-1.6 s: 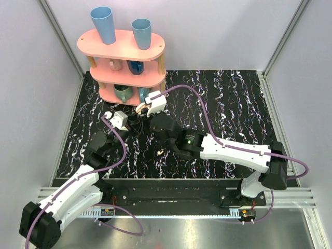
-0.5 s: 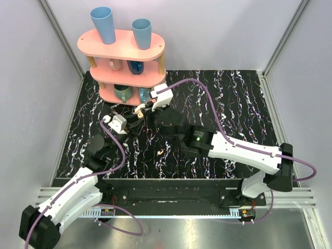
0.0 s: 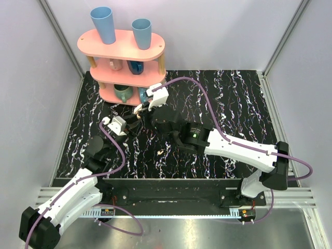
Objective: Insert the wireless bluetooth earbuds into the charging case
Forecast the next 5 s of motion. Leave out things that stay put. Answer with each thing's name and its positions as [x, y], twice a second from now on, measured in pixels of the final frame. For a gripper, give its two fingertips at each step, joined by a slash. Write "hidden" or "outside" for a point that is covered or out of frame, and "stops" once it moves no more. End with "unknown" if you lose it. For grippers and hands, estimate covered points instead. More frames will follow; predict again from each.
right gripper: [141, 115]/[140, 112] [140, 115]/[139, 112] [140, 115]/[139, 111] [140, 115]/[140, 111] [141, 115]/[141, 110] [140, 115]/[140, 107] [139, 114]/[138, 105] [143, 115]/[141, 107] [145, 114]/[143, 108] stops

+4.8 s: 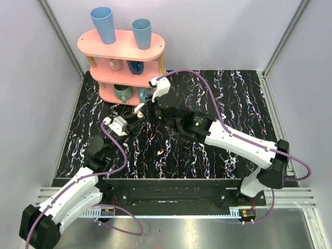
left gripper: [137, 114]/[143, 118] [137, 114]/[144, 118] [137, 114]/[143, 118] [136, 113]/[143, 117] [136, 113]/[142, 117] [136, 113]/[142, 117] [136, 113]/[143, 118] [136, 114]/[143, 118] [136, 114]/[142, 119] [133, 115]/[140, 119] [130, 115]/[137, 119]
right gripper: [144, 114]/[143, 109] [145, 114]/[144, 110] [144, 114]/[143, 110] [144, 115]/[143, 110] [144, 115]/[144, 110] [144, 115]/[144, 110] [145, 114]/[145, 110] [144, 114]/[144, 110] [142, 115]/[141, 111] [152, 117]/[151, 112] [165, 120]/[163, 113]

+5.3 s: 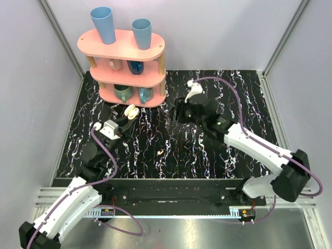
cream earbud charging case: [132, 112] [127, 113] stops
left gripper: [128, 116]/[135, 119] [123, 118]/[131, 120] stops
right gripper: [173, 121]/[171, 114] [166, 148]/[161, 144] [162, 156]/[157, 152] [163, 155]/[158, 150] [163, 155]/[158, 150] [161, 152]/[157, 149] [161, 153]/[156, 151] [163, 155]/[159, 153] [167, 156]/[165, 154] stops

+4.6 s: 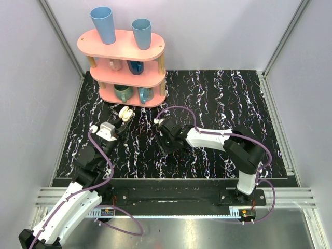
cream earbud charging case: [126, 114] [126, 114] [126, 114] [126, 114] [126, 114] [126, 114] [126, 114] [126, 114] [129, 115] [132, 116] [136, 117]
left gripper: [122, 118]/[130, 120] [122, 118]/[130, 120] [122, 118]/[130, 120] [122, 118]/[130, 120] [122, 118]/[130, 120] [122, 118]/[130, 120] [122, 118]/[130, 120] [122, 118]/[130, 120] [125, 119]/[133, 122] [129, 120]/[136, 123] [132, 121]/[139, 125]
right gripper: [165, 155]/[163, 153] [165, 155]/[163, 153] [168, 154]/[165, 152] [173, 149]/[170, 147] [172, 148]/[170, 146] [172, 147]/[169, 145] [172, 146]/[169, 143] [172, 142]/[169, 140] [172, 141]/[168, 139] [172, 137]/[168, 135] [173, 134]/[169, 132]

